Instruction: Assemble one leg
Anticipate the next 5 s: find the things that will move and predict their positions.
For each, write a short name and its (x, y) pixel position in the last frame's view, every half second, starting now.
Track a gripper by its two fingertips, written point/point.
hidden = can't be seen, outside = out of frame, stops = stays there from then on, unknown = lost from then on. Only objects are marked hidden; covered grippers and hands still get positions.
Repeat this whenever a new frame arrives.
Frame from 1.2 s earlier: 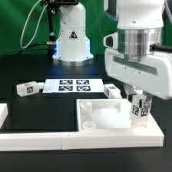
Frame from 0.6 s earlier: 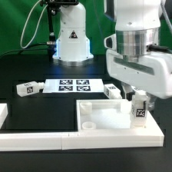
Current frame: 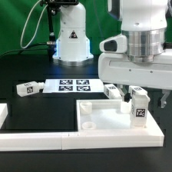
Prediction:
gripper: (129, 102)/(158, 105) (127, 106)/(155, 106) (132, 106)/(145, 107) (134, 105)/(141, 109) (133, 103)/(147, 110) (128, 105)/(155, 109) (128, 107)/(158, 107) (133, 107)/(147, 108) (133, 107)/(143, 110) (137, 106)/(142, 111) (132, 105)/(156, 111)

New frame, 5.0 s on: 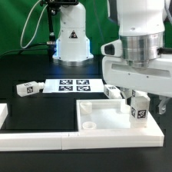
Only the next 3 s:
gripper: (132, 105)/(156, 111) (128, 108)/(157, 110) (127, 109)/(154, 107) (134, 108)/(147, 109) (136, 106)/(147, 110) (139, 106)/(144, 111) (139, 107)/(138, 112)

